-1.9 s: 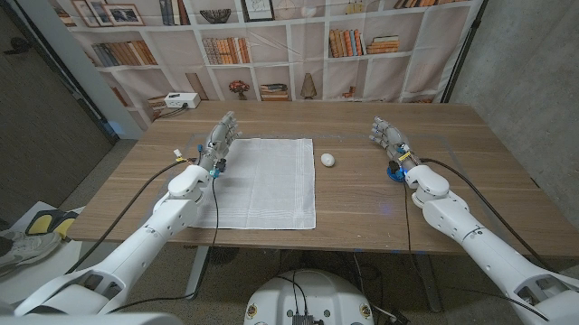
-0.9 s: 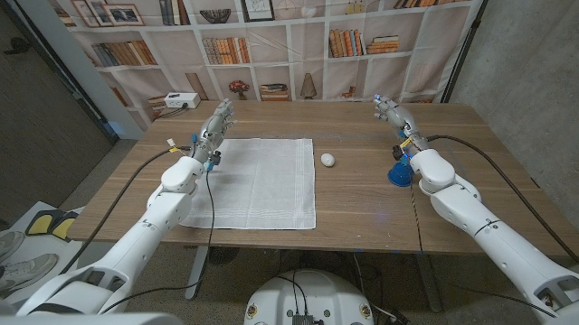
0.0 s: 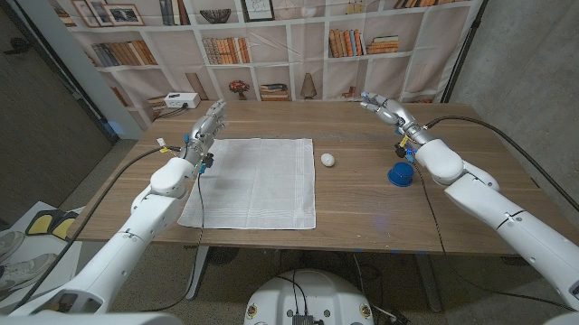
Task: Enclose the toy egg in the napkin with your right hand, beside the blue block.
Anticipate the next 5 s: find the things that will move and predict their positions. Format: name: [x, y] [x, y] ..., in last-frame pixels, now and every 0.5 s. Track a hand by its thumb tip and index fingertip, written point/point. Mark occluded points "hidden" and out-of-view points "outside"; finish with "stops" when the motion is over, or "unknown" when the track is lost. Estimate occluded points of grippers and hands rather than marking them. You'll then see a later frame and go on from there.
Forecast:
right hand: [361, 104]/[363, 94] [350, 110]/[351, 98] [341, 117]/[340, 104] [333, 124]/[331, 110] [329, 132]/[326, 117] [327, 139]/[325, 124] [326, 146]/[323, 131] [325, 153]/[323, 137] [324, 159]/[320, 143] [321, 163]/[316, 147] [324, 166]/[318, 152]

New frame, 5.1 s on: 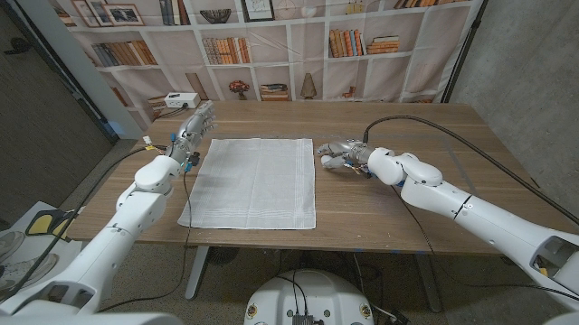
white toy egg: [327, 161] [330, 162] [333, 154] [322, 146] [309, 138] [287, 148] [272, 156] [260, 161] [259, 165] [258, 169] [257, 172]
left hand: [216, 125]/[212, 101] [216, 125]/[211, 101] [216, 125]/[211, 101] [209, 123]/[204, 99] [201, 121]/[197, 97] [187, 128]/[184, 104] [177, 135]/[173, 110] [175, 140]/[171, 116] [181, 138]/[176, 113] [186, 136]/[181, 111] [191, 135]/[186, 108]
right hand: [325, 166]/[318, 153] [328, 170]/[322, 159] [329, 162]/[323, 152] [317, 153]/[312, 143] [306, 145]/[299, 135] [284, 156]/[277, 146] [270, 164]/[261, 156] [258, 169]/[249, 161] [258, 172]/[248, 165] [258, 176]/[248, 170] [259, 180]/[248, 174]

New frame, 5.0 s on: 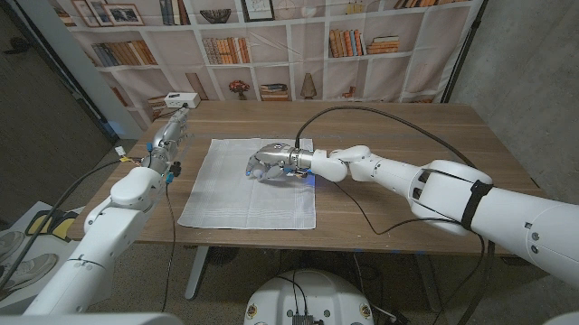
white toy egg: [257, 172] [261, 173] [264, 174] [262, 172] [268, 165] stops
white cloth napkin: [253, 184] [255, 184] [256, 182] [259, 178] [264, 176] stops
left hand: [191, 135]/[186, 108] [193, 133]/[188, 106] [193, 131]/[189, 104] [193, 131]/[190, 104] [194, 131]/[191, 104] [197, 132]/[194, 106] [200, 136]/[197, 111] [203, 138]/[200, 113] [205, 138]/[201, 113] [207, 136]/[203, 111] [208, 134]/[204, 109]
right hand: [259, 180]/[248, 174] [261, 181]/[252, 176] [265, 188]/[252, 175] [267, 189]/[250, 166] [262, 175]/[253, 154] [263, 152]/[259, 136] [269, 137]/[266, 123] [276, 131]/[274, 116] [286, 133]/[285, 116] [295, 137]/[297, 121] [303, 140]/[307, 127]

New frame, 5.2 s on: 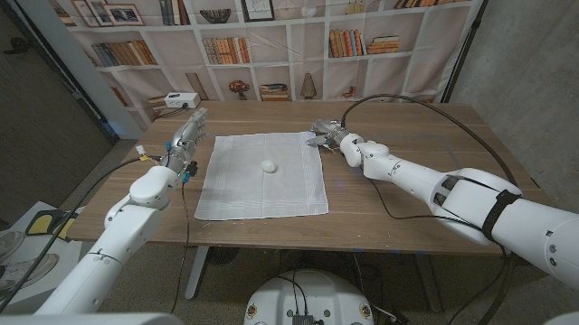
white toy egg: [269, 166] [275, 164] [280, 162] [279, 163] [280, 162] [280, 162] hidden hidden hidden hidden hidden
white cloth napkin: [264, 176] [270, 174] [275, 172] [275, 171] [275, 170] [273, 173] [269, 178] [265, 182] stops
left hand: [208, 134]/[204, 108] [208, 134]/[204, 109] [208, 135]/[204, 109] [208, 134]/[204, 109] [208, 133]/[204, 108] [208, 133]/[204, 107] [208, 133]/[203, 107] [207, 133]/[203, 107] [208, 133]/[204, 107] [207, 131]/[204, 105] [203, 120]/[200, 94]
right hand: [306, 142]/[310, 130] [312, 140]/[313, 132] [318, 139]/[315, 134] [313, 134]/[310, 128] [305, 133]/[301, 126] [295, 141]/[291, 133] [287, 156]/[283, 148] [280, 171]/[276, 162] [277, 172]/[274, 162] [274, 174]/[271, 161] [270, 178]/[264, 162]

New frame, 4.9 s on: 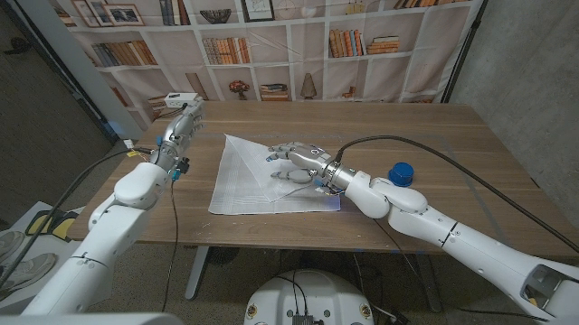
white cloth napkin: [265, 182] [265, 182] [265, 182] [265, 182] [265, 182] [265, 182] [268, 180] [271, 178] [274, 175] stops
left hand: [204, 122]/[200, 96] [202, 113]/[198, 88] [201, 109]/[198, 83] [202, 108]/[199, 83] [204, 109]/[200, 83] [206, 111]/[201, 85] [207, 111]/[202, 85] [208, 112]/[203, 85] [209, 112]/[204, 86] [211, 111]/[207, 84] [213, 107]/[208, 81]
right hand: [271, 175]/[267, 160] [262, 190]/[254, 172] [254, 205]/[244, 184] [247, 213]/[234, 193] [244, 218]/[231, 199] [240, 220]/[232, 205] [243, 212]/[237, 204] [248, 204]/[242, 201] [255, 193]/[248, 194] [266, 172]/[258, 172] [271, 153]/[267, 154]

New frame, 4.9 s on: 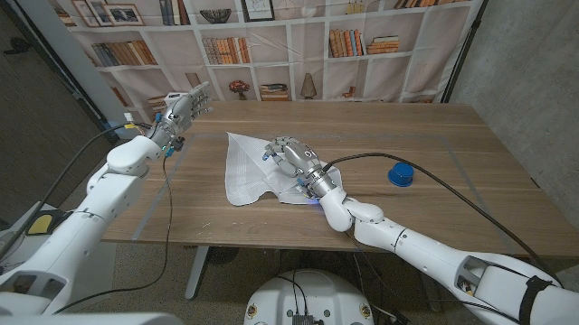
right hand: [271, 154]/[264, 158] [266, 163]/[266, 151] [256, 188]/[251, 165] [248, 203]/[241, 177] [246, 209]/[238, 185] [248, 211]/[241, 189] [250, 207]/[244, 192] [253, 199]/[246, 194] [254, 194]/[248, 193] [259, 186]/[254, 186] [268, 173]/[262, 171]

